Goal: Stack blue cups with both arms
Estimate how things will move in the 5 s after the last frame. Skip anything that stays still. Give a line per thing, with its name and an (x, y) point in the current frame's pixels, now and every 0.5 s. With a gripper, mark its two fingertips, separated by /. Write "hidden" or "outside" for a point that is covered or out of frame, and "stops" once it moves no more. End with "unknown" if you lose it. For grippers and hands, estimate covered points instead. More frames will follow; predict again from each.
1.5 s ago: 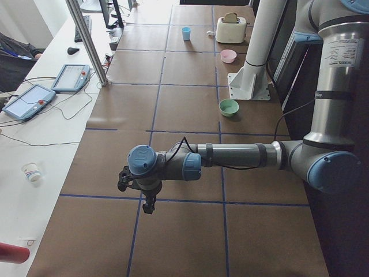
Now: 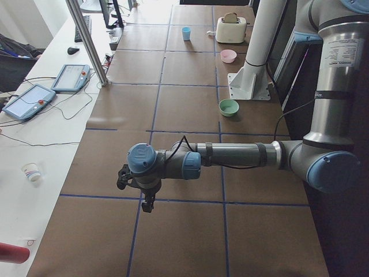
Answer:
light blue cup: hidden hidden (177, 157) (177, 157) (177, 157) (177, 157) (177, 157) (177, 154) (175, 133) (175, 108) (179, 89)
robot's left gripper: (153, 208)/(158, 186) (154, 192)/(159, 171) (170, 168)/(172, 150) (176, 167)/(176, 151) (177, 169)/(177, 153) (177, 170)/(177, 154) (177, 170)/(178, 155) (177, 165)/(177, 160) (179, 145)/(179, 144) (177, 109)/(177, 109) (186, 85)/(186, 84)

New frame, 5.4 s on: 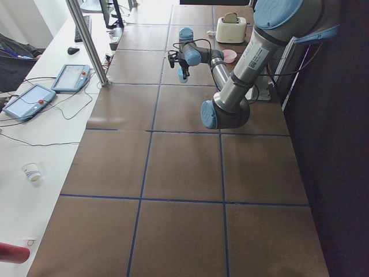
robot's left gripper: (185, 79)/(185, 78) (184, 83)/(184, 82) (185, 83)/(185, 82) (186, 84)/(184, 76) (187, 79)/(184, 68) (188, 83)/(185, 72) (188, 87)/(185, 75) stops
robot's right gripper: (181, 1)/outside (181, 1)/outside (181, 1)/outside (181, 1)/outside (181, 2)/outside (178, 10)/(179, 7) (180, 21)/(180, 18) (185, 27)/(185, 23) (187, 30)/(187, 26) (187, 31)/(187, 27) (187, 31)/(187, 30)

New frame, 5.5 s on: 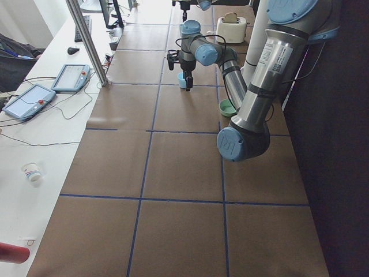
light blue cup: hidden hidden (178, 48) (185, 62) (187, 67) (186, 67) hidden hidden hidden hidden (183, 78)
robot's left gripper: (188, 90)/(185, 78) (183, 105)/(183, 94) (175, 120)/(178, 109) (168, 132)/(172, 120) (166, 137)/(171, 124) (166, 138)/(171, 125) (166, 139)/(172, 126) (167, 139)/(172, 126) (167, 142)/(172, 128) (162, 166)/(168, 149) (161, 195)/(166, 175)
robot's right gripper: (185, 29)/(185, 28) (178, 33)/(178, 33) (178, 47)/(179, 47) (187, 63)/(187, 63) (187, 65)/(187, 65) (186, 65)/(186, 65) (186, 65)/(186, 64) (184, 65)/(185, 62) (182, 56)/(183, 51) (178, 36)/(178, 30) (177, 17)/(175, 11)

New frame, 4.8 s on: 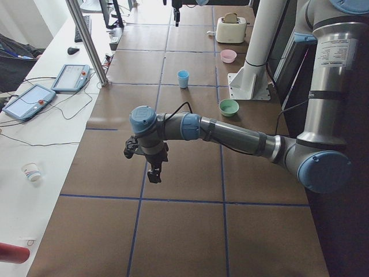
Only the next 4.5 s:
robot's left gripper: (160, 187)/(166, 168) (165, 201)/(170, 180) (169, 209)/(174, 188) (168, 212)/(173, 190) (169, 213)/(173, 191) (169, 214)/(173, 192) (165, 209)/(170, 188) (162, 206)/(168, 185) stops
robot's right gripper: (177, 23)/(175, 17) (178, 10)/(177, 5) (178, 7)/(178, 3) (181, 8)/(181, 4) (182, 5)/(182, 1) (181, 2)/outside stops

